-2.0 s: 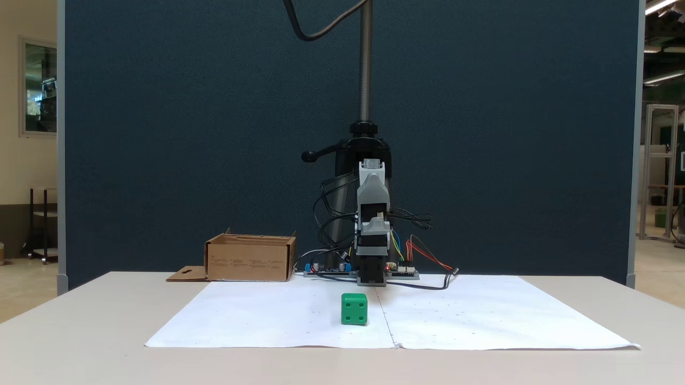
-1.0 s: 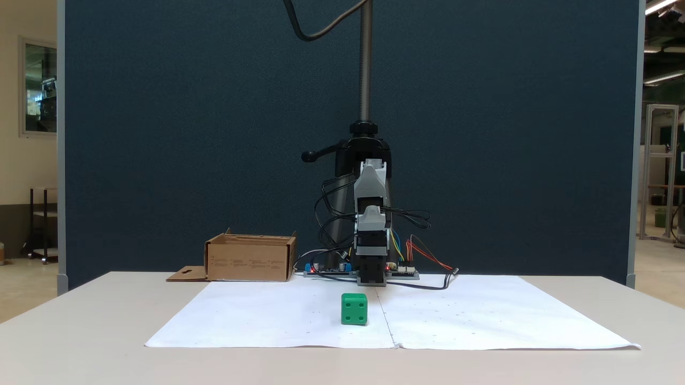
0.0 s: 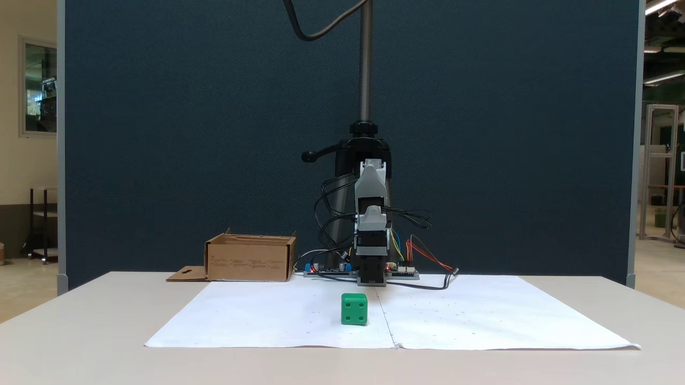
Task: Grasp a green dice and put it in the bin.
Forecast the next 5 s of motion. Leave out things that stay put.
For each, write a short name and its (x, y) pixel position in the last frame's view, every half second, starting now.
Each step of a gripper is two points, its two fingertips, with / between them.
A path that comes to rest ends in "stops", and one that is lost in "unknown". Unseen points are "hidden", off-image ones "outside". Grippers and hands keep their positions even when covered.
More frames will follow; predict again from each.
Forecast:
gripper: (372, 149)/(375, 176) (373, 149)/(377, 176) (377, 167)/(380, 199) (378, 156)/(381, 194) (378, 150)/(380, 186) (378, 207)/(380, 224) (369, 205)/(370, 223) (361, 220)/(364, 235) (349, 237)/(354, 250) (358, 247)/(360, 257) (359, 242)/(359, 255)

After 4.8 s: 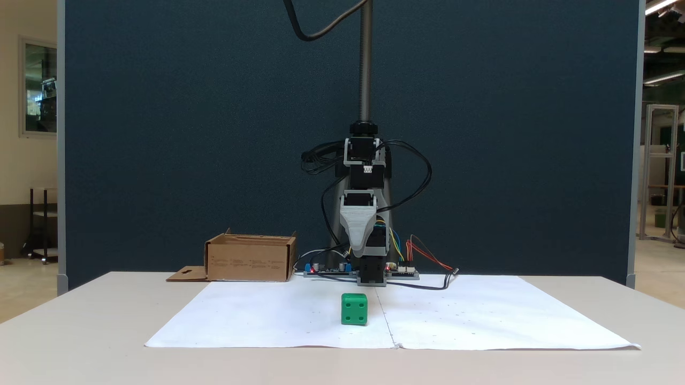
gripper: (360, 239)/(360, 252) (356, 251)/(356, 262) (356, 270)/(356, 276) (355, 277)/(355, 282) (355, 281)/(355, 285) (355, 290)/(355, 292) (351, 308)/(352, 306) (352, 312)/(352, 309) (357, 318)/(356, 316) (357, 323)/(356, 321) (344, 326)/(346, 325)

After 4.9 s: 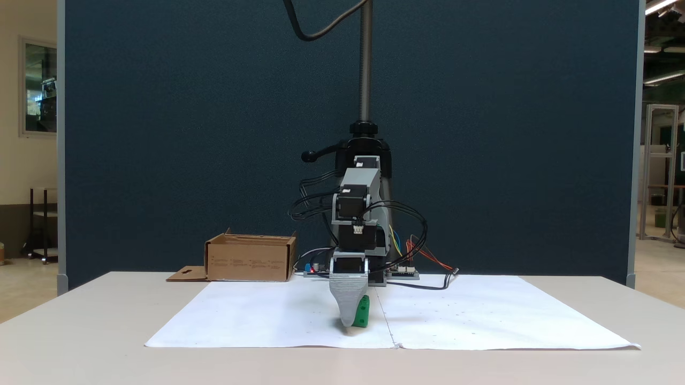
green dice: (356, 310) (355, 310) (354, 310) (354, 310) (354, 310) (354, 311) (354, 312) (354, 313) (354, 313) (347, 282) (309, 219)
gripper: (348, 326)/(349, 326) (342, 329)/(345, 328) (344, 331)/(346, 329) (353, 332)/(353, 331) (353, 335)/(353, 334) (343, 334)/(345, 333) (343, 334)/(344, 334) (348, 336)/(349, 336) (352, 338)/(352, 338) (338, 315)/(339, 317) (287, 194)/(297, 206)

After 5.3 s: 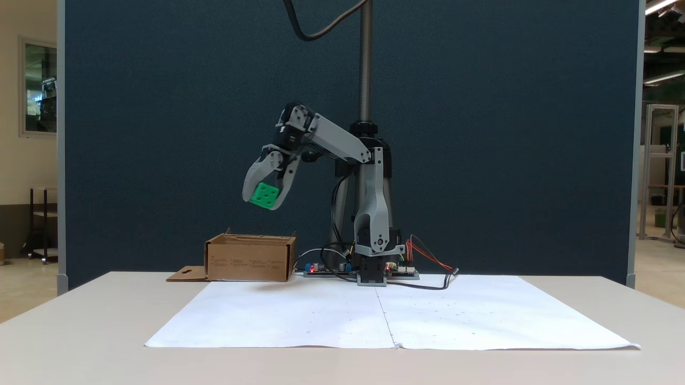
green dice: (265, 196) (261, 207) (260, 215) hidden hidden hidden hidden hidden hidden hidden hidden
gripper: (226, 184)/(240, 195) (224, 187)/(235, 196) (227, 212)/(241, 220) (216, 202)/(241, 217) (185, 151)/(206, 181) (300, 174)/(312, 209) (363, 151)/(362, 192) (383, 167)/(380, 208) (391, 179)/(385, 217) (384, 147)/(381, 180) (384, 158)/(382, 190)

